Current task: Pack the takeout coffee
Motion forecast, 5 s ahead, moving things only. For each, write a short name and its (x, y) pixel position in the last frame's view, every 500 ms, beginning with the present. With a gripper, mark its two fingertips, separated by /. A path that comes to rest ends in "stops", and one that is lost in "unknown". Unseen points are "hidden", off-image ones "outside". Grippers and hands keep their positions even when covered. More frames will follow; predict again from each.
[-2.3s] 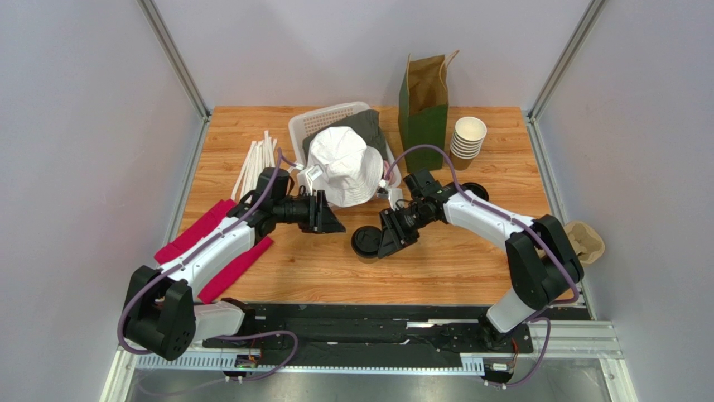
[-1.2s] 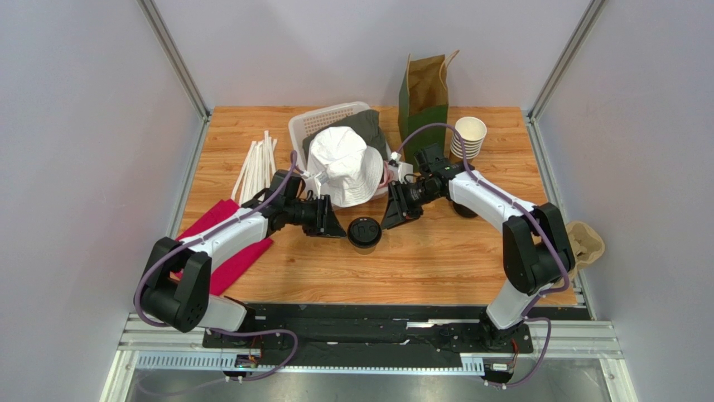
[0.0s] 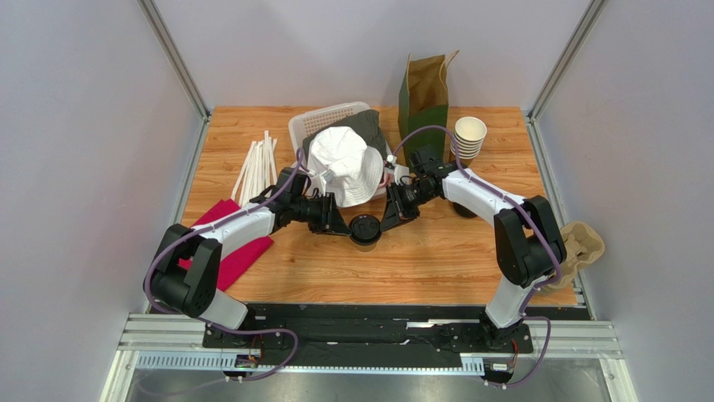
robot's right gripper: (380, 229)/(382, 229) (381, 229)/(381, 229) (381, 229)/(381, 229) (380, 230)/(381, 230) (380, 229)/(380, 229) (379, 230)/(381, 230) (380, 233)/(384, 233) (381, 233)/(384, 233) (380, 233)/(383, 233) (380, 229)/(386, 230) (375, 216)/(377, 216)

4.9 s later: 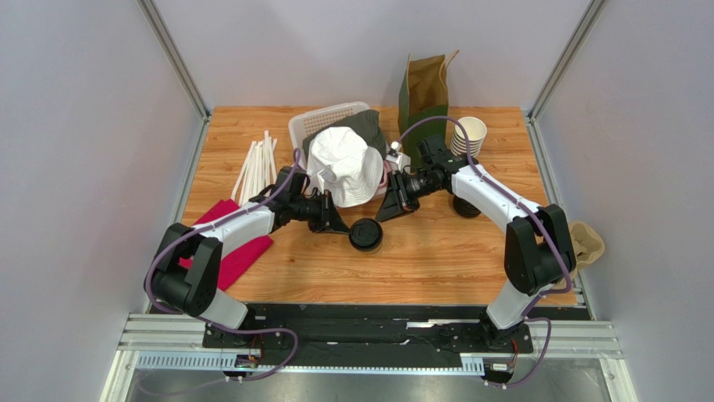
coffee cup with black lid: (366, 236) (367, 243) (367, 243) (367, 243) (367, 243) (367, 243) (367, 243) (363, 245) (351, 244) (329, 236) (322, 234)
robot's left gripper: (349, 231)/(349, 231) (351, 230)/(352, 230) (358, 221)/(358, 220) (362, 233)/(362, 233) (362, 234)/(362, 234) (361, 222)/(364, 221) (332, 191)/(341, 191) (301, 176)/(313, 176) (291, 172)/(303, 172) (283, 170)/(296, 169) (279, 170)/(293, 168)
robot's right gripper: (376, 219)/(379, 219) (364, 227)/(367, 228) (367, 240)/(367, 240) (368, 245)/(368, 245) (368, 246)/(368, 246) (364, 237)/(367, 237) (375, 236)/(391, 223) (380, 259)/(393, 236) (360, 266)/(369, 242) (328, 253)/(340, 231) (322, 253)/(335, 230)

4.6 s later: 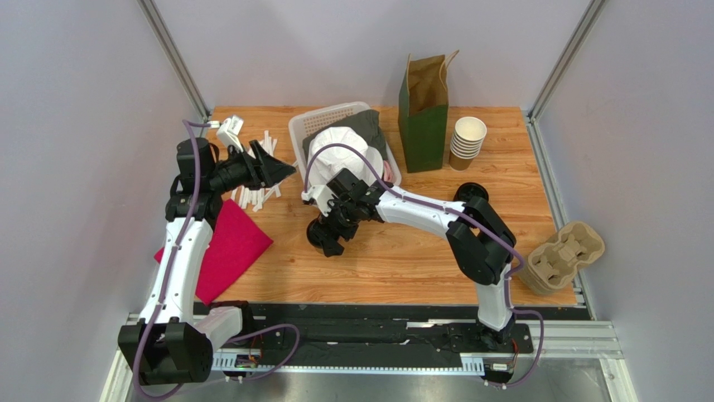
cardboard cup carrier: (566, 255) (566, 255) (566, 255) (563, 256) (560, 255) (557, 252) (550, 248) (542, 240) (537, 234) stops
stack of cardboard cup carriers: (562, 259) (562, 259) (562, 259) (559, 261) (555, 259) (552, 257) (545, 252) (537, 244) (533, 239) stops
robot's right gripper: (327, 254)/(339, 232) (326, 253)/(339, 230) (410, 179)/(433, 164) (541, 205)/(572, 205) (543, 257)/(565, 258) (554, 232)/(578, 238) (544, 230)/(560, 235) (526, 218)/(526, 218) (520, 221)/(525, 219) (522, 226)/(532, 225) (519, 236)/(528, 237)

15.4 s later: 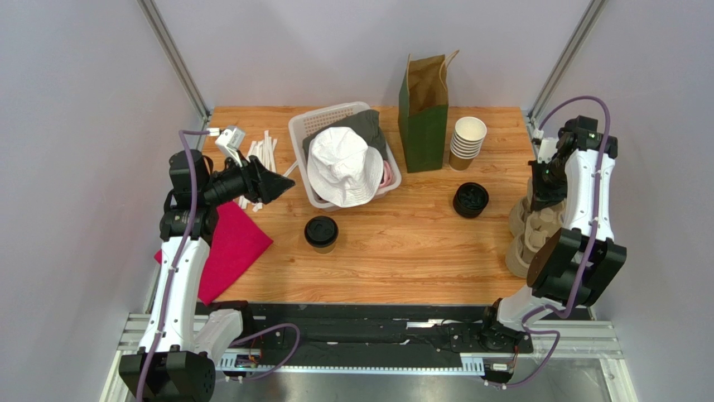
cardboard cup carrier: (544, 216) (500, 194) (394, 232) (356, 280) (332, 282) stops
green paper bag: (424, 114) (424, 114) (424, 114) (424, 114) (424, 114) (424, 114) (424, 114) (425, 114) (423, 123) (419, 143) (423, 183)
robot's left gripper: (280, 176)/(293, 181) (280, 177)/(293, 181) (259, 162)/(274, 162) (246, 159)/(261, 156) (244, 157)/(259, 154) (244, 158)/(259, 155) (248, 160)/(263, 160) (247, 160)/(263, 159) (247, 158)/(263, 157) (275, 125)/(293, 131) (355, 133)/(369, 141)
robot's right gripper: (534, 209)/(534, 209) (494, 186)/(494, 186) (392, 233)/(392, 233) (350, 291)/(350, 291) (325, 287)/(325, 287) (322, 290)/(323, 273) (425, 114)/(447, 104) (440, 93)/(466, 88) (448, 104)/(448, 104) (446, 133)/(446, 133) (441, 177)/(441, 177)

